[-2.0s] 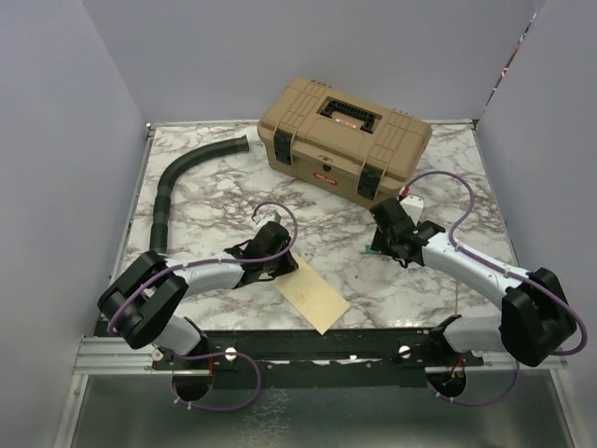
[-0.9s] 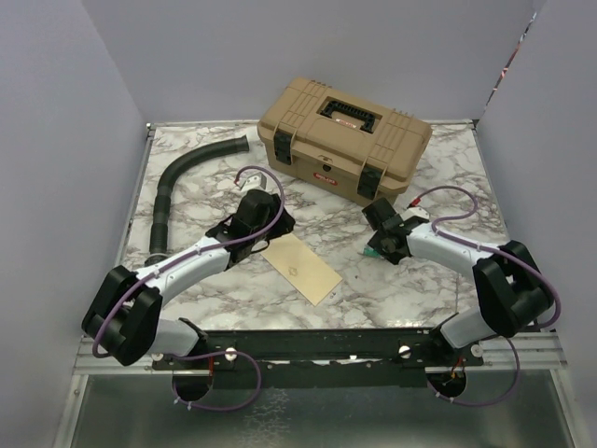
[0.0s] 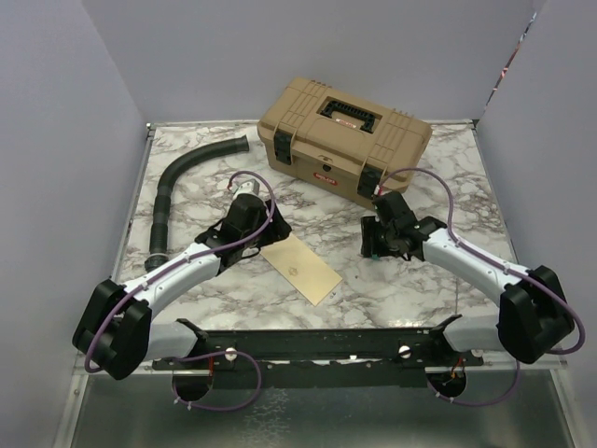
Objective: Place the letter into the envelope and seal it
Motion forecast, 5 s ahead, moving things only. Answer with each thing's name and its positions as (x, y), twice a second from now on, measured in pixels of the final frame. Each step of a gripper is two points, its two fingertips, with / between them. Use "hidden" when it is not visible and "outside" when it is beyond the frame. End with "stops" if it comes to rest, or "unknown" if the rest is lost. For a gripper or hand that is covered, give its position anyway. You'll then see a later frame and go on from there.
green and white glue stick: (374, 257) hidden hidden hidden (332, 203) (324, 201) (321, 205) (320, 203) (313, 191) (309, 187) (292, 172)
robot's left gripper: (272, 233)/(290, 228) (269, 233)/(288, 228) (268, 233)/(287, 227) (269, 229)/(293, 224) (294, 192)/(310, 204) (320, 202)/(324, 207) (323, 203)/(325, 206) (325, 199)/(325, 199) (317, 183)/(317, 183) (315, 182)/(315, 183) (294, 164)/(295, 164)
robot's right gripper: (364, 251)/(383, 250) (371, 257)/(384, 245) (370, 260)/(376, 253) (357, 251)/(360, 248) (328, 210)/(329, 207) (319, 215)/(319, 213) (318, 219)/(318, 216) (323, 225)/(321, 211) (318, 214)/(314, 206) (308, 208)/(308, 207) (296, 180)/(298, 178)

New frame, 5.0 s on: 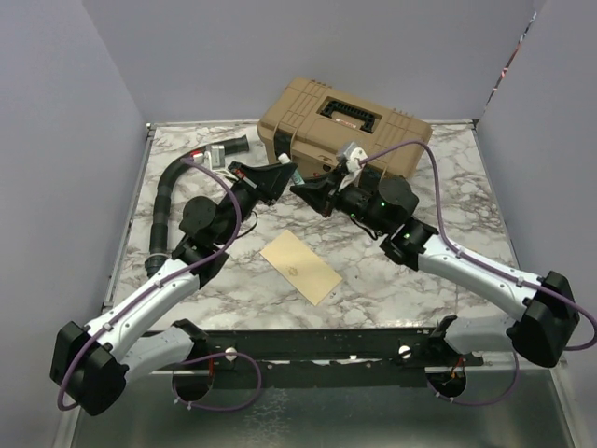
green and white glue stick: (292, 172) (286, 167) (299, 171) (314, 183) (314, 187) (313, 189) (306, 178) (288, 155) (293, 174) (305, 202) (308, 213)
robot's left gripper: (295, 164)/(295, 164) (285, 155)/(286, 155) (303, 165)/(304, 165) (318, 177)/(318, 177) (319, 181)/(319, 181) (318, 181)/(318, 182) (312, 173)/(312, 173) (289, 147)/(290, 147) (297, 161)/(298, 161) (313, 199)/(313, 200) (313, 208)/(313, 209)
robot's right gripper: (296, 180)/(298, 179) (285, 183)/(303, 169) (307, 211)/(317, 202) (309, 218)/(306, 210) (310, 216)/(308, 210) (310, 211)/(308, 204) (301, 193)/(301, 192) (289, 158)/(292, 155) (281, 182)/(300, 161) (304, 234)/(314, 211) (304, 230)/(307, 221)

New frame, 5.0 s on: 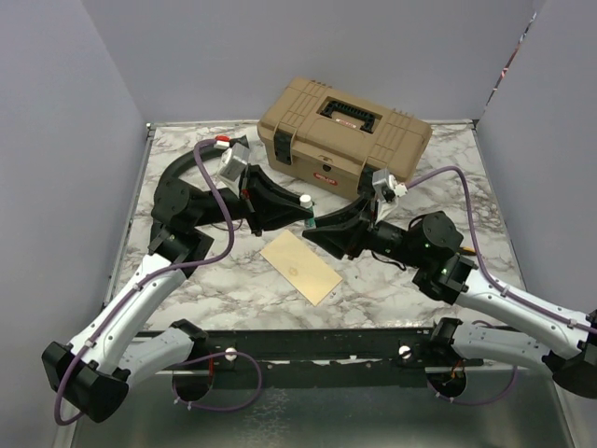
green and white glue stick: (308, 213) (298, 196) (284, 174) (286, 191) (288, 201) (287, 203) (286, 205) (284, 201) (276, 194) (253, 198) (252, 202)
robot's left gripper: (313, 208)/(313, 209) (308, 190)/(308, 191) (286, 167)/(287, 167) (289, 184)/(290, 185) (293, 194)/(293, 195) (290, 193)/(293, 199) (290, 197)/(295, 206) (294, 203)/(297, 212) (283, 193)/(285, 194) (256, 203)/(259, 203) (259, 206)/(262, 206)
robot's right gripper: (304, 230)/(307, 221) (298, 211)/(299, 208) (289, 186)/(291, 184) (285, 222)/(298, 199) (276, 221)/(281, 212) (278, 220)/(280, 216) (275, 225)/(277, 220) (273, 229)/(274, 224) (277, 231)/(288, 216) (347, 228)/(370, 231) (364, 243)/(381, 246)

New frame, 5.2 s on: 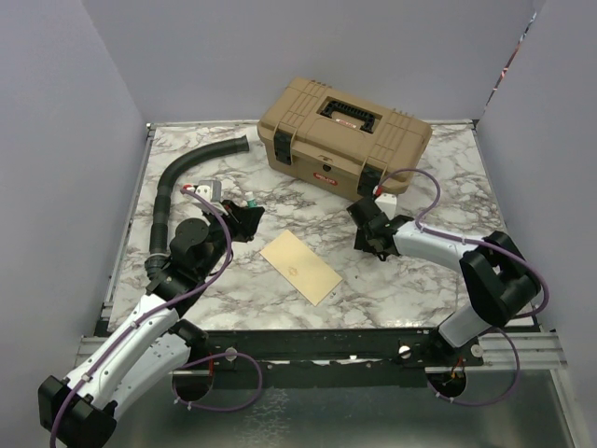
green and white glue stick: (252, 203) (252, 203) (252, 203) (275, 200) (297, 209) (306, 218) (308, 217) (312, 221) (318, 224) (323, 222) (324, 217)
robot's left gripper: (259, 207)/(262, 207) (259, 207)/(262, 207) (260, 207)/(262, 207) (274, 208)/(277, 208) (308, 217)/(309, 220) (311, 225)/(311, 228) (315, 223)/(315, 226) (320, 224)/(320, 228) (326, 228)/(326, 231) (329, 225)/(330, 228) (332, 218)/(332, 221)
robot's right gripper: (363, 243)/(378, 246) (366, 242)/(374, 244) (367, 240)/(369, 240) (348, 221)/(349, 221) (332, 212)/(333, 211) (325, 211)/(326, 210) (321, 208)/(321, 207) (321, 208)/(322, 207) (327, 213)/(328, 212) (331, 213)/(333, 212) (334, 209)/(335, 208)

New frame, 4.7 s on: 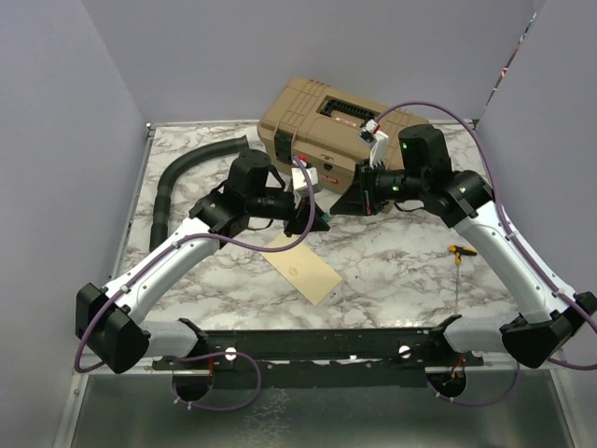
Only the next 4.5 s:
green and white glue stick: (324, 219) (325, 216) (324, 214) (323, 212) (309, 204) (299, 198) hidden (319, 197) (326, 192) (326, 192)
small white glue cap: (330, 214) (330, 210) hidden hidden hidden (300, 190) hidden (312, 191) (317, 189) (317, 189)
robot's left gripper: (330, 222)/(330, 225) (331, 217)/(332, 220) (331, 215)/(331, 218) (327, 217)/(328, 219) (316, 209)/(318, 211) (302, 207)/(305, 206) (296, 215)/(298, 213) (284, 218)/(300, 203) (225, 202)/(255, 188) (153, 202)/(192, 192)
robot's right gripper: (333, 210)/(334, 210) (333, 208)/(334, 207) (330, 208)/(331, 207) (326, 207)/(328, 206) (325, 188)/(342, 186) (332, 212)/(350, 214) (344, 220)/(360, 225) (351, 218)/(371, 226) (378, 216)/(404, 227) (391, 206)/(419, 215)

